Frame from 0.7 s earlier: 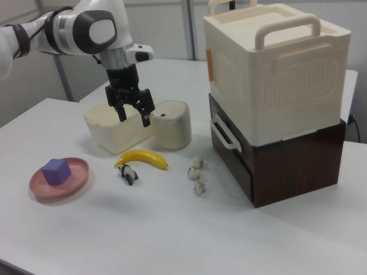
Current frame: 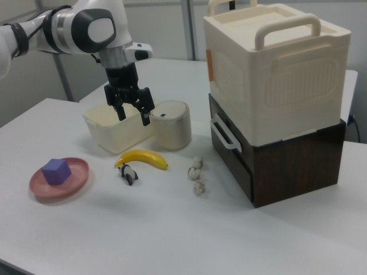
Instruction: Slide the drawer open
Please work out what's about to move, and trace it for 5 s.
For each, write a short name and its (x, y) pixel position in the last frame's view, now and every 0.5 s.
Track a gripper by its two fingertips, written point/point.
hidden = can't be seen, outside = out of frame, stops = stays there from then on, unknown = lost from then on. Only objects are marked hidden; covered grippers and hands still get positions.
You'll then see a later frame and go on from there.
dark wooden drawer with white handle: (255, 129) (255, 129) (255, 129) (255, 129) (255, 129) (255, 129) (255, 129) (255, 129) (253, 130) (252, 130) (246, 132)
gripper: (147, 124)/(124, 120) (146, 127)/(123, 123) (146, 127)/(123, 123) (148, 126)/(122, 125) (159, 125)/(130, 129) (175, 120)/(149, 128) (205, 129)/(184, 141) (215, 126)/(195, 139) (224, 132)/(205, 145) (225, 135)/(207, 147) (213, 137)/(195, 147)

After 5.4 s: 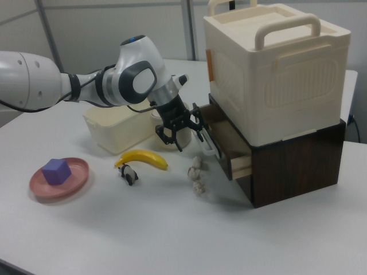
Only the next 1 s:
dark wooden drawer with white handle: (236, 136) (229, 138) (222, 141)
gripper: (201, 141)/(182, 150) (181, 139)/(161, 147) (155, 129)/(126, 133)

